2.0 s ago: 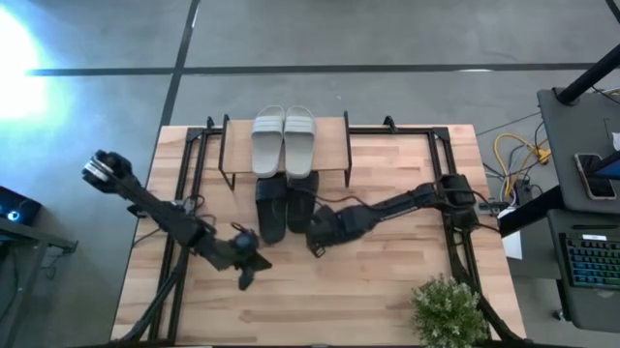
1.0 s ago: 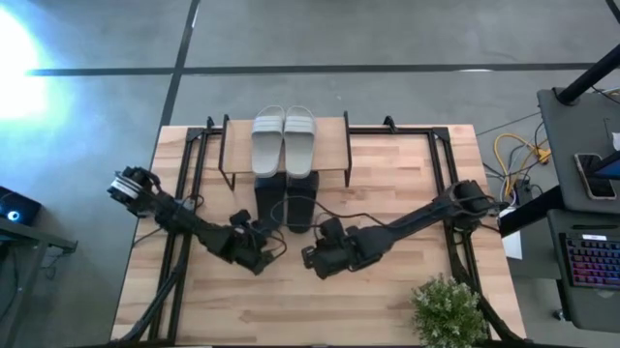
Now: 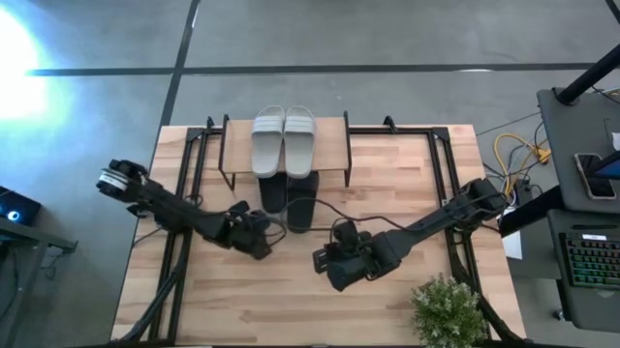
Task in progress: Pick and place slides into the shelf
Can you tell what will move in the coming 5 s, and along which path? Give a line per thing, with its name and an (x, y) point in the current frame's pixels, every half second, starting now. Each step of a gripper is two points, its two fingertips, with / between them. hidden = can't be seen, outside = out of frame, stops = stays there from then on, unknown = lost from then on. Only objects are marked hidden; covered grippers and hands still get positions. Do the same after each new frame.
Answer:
black slide sandal: (302, 198) (302, 198) (302, 198) (302, 198) (303, 192) (303, 186) (303, 178) stops
robot's left gripper: (268, 225)/(268, 225) (264, 253)/(264, 253) (255, 283)/(255, 283) (256, 288)/(256, 288) (256, 285)/(256, 285) (256, 284)/(256, 284) (256, 284)/(256, 284) (258, 264)/(258, 264) (272, 236)/(272, 236) (271, 229)/(271, 229) (275, 217)/(275, 217)
robot's right gripper: (324, 245)/(325, 245) (320, 264)/(320, 264) (314, 249)/(314, 249) (299, 250)/(299, 250) (299, 238)/(299, 238) (299, 218)/(299, 218) (301, 210)/(301, 210) (301, 230)/(301, 230) (316, 263)/(316, 263) (322, 258)/(322, 258) (324, 255)/(324, 255)

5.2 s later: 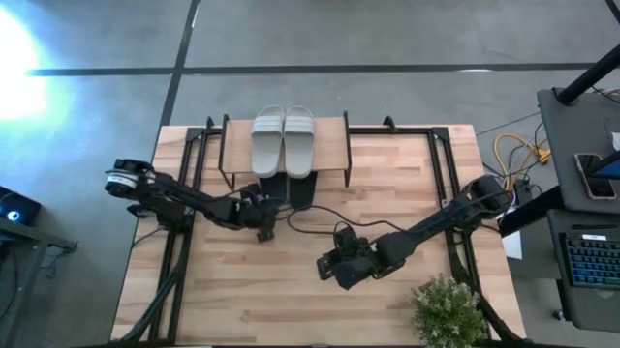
robot's left gripper: (273, 209)/(273, 209) (269, 204)/(269, 204) (278, 236)/(278, 236) (252, 269)/(252, 269) (256, 273)/(256, 273) (260, 274)/(260, 274) (282, 246)/(282, 246) (281, 190)/(281, 190) (252, 188)/(252, 188) (242, 194)/(242, 194) (242, 197)/(242, 197)
robot's right gripper: (324, 255)/(324, 255) (327, 255)/(327, 255) (317, 243)/(317, 243) (305, 228)/(305, 228) (298, 203)/(298, 203) (296, 224)/(296, 224) (315, 254)/(315, 254) (337, 220)/(337, 220) (371, 203)/(371, 203) (381, 204)/(381, 204) (390, 199)/(390, 199)

